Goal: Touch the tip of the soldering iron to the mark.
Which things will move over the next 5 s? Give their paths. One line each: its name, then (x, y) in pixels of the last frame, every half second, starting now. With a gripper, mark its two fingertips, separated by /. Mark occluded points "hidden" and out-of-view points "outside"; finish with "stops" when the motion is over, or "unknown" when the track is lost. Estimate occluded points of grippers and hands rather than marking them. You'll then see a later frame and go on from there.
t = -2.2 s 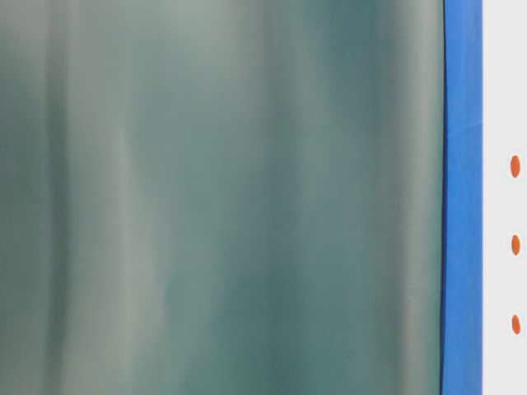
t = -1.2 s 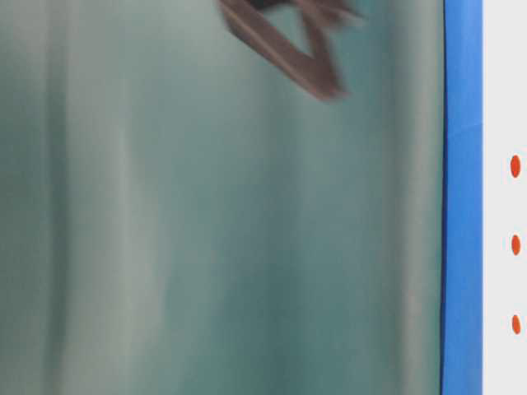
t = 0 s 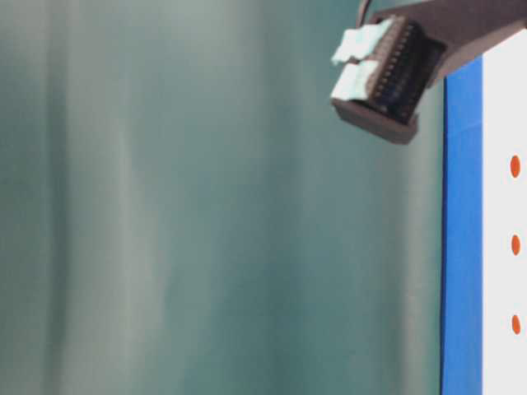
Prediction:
red-handled soldering iron: hidden hidden hidden (446, 230) (414, 219) (381, 207) (351, 195) (390, 161) (400, 148) (401, 146) (406, 150)
black robot gripper: outside outside outside (489, 183)/(467, 196) (448, 180)/(430, 191) (407, 176)/(393, 186) (369, 172)/(358, 181) (403, 135)/(393, 144) (414, 120)/(405, 130) (415, 118)/(407, 128) (419, 122)/(411, 133)

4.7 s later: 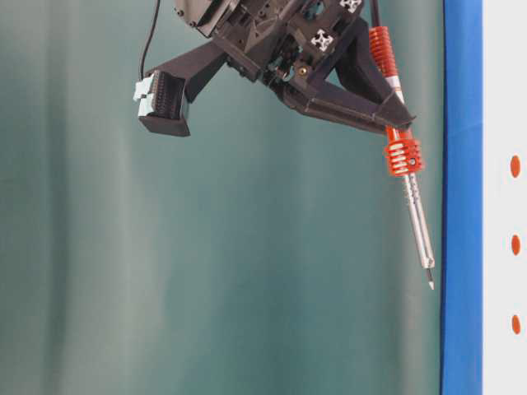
red-handled soldering iron: (401, 146) (419, 157) (468, 180) (479, 185) (480, 185) (482, 185) (484, 183) (486, 181) (395, 178) (354, 167) (355, 130)
black robot gripper: (415, 118)/(407, 128) (432, 129)/(424, 140) (481, 155)/(474, 166) (493, 158)/(485, 169) (495, 157)/(487, 169) (497, 156)/(489, 168) (498, 154)/(490, 167) (500, 152)/(492, 165) (410, 150)/(401, 161) (370, 139)/(361, 150) (370, 100)/(361, 111)

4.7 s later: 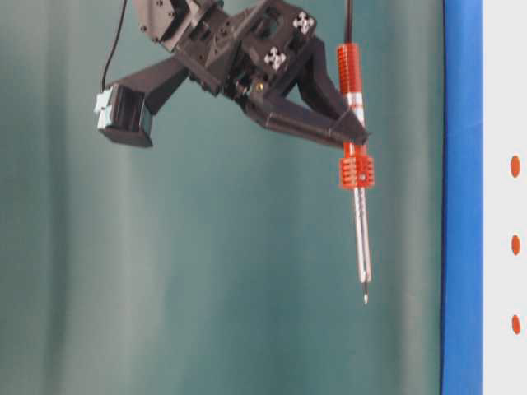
red-handled soldering iron: (356, 162) (354, 107) (357, 86) (367, 86) (402, 89) (441, 98) (473, 107) (480, 107) (481, 107) (481, 107) (472, 108)
black robot gripper: (371, 133)/(362, 144) (369, 76)/(360, 88) (372, 54)/(363, 66) (382, 55)/(373, 67) (414, 59)/(406, 70) (452, 67)/(445, 79) (486, 76)/(478, 89) (494, 75)/(486, 89) (494, 75)/(486, 89) (494, 75)/(486, 89) (486, 76)/(477, 90)

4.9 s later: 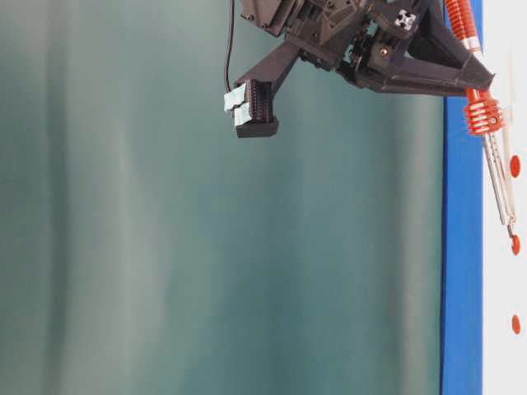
red-handled soldering iron: (481, 107) (438, 111) (354, 116) (326, 93) (331, 42) (338, 18) (357, 18) (393, 22) (449, 29) (480, 28) (480, 28)
black robot gripper: (495, 75)/(486, 89) (451, 81)/(443, 94) (369, 87)/(359, 98) (339, 63)/(331, 74) outside outside outside outside (460, 0)/(453, 9) (493, 0)/(486, 7) (493, 0)/(486, 7)

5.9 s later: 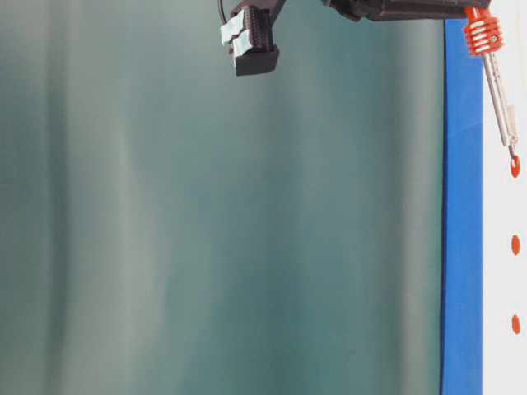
red-handled soldering iron: (480, 28) (480, 25) (392, 31) (347, 30) (341, 22) (353, 10) (374, 0) (429, 0) (467, 176) hidden hidden
black robot gripper: (493, 0)/(486, 7) (493, 0)/(485, 5) (407, 0)/(398, 10) (362, 0)/(353, 9) outside outside outside outside (525, 233)/(507, 255) outside outside

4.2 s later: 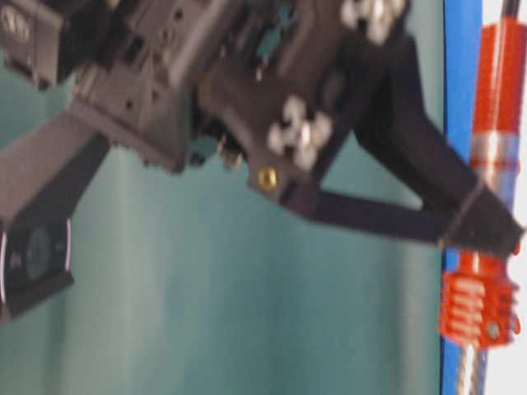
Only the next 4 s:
black robot gripper: (525, 233)/(507, 255) outside outside outside outside outside outside (432, 183)/(418, 196) (327, 94)/(309, 103)

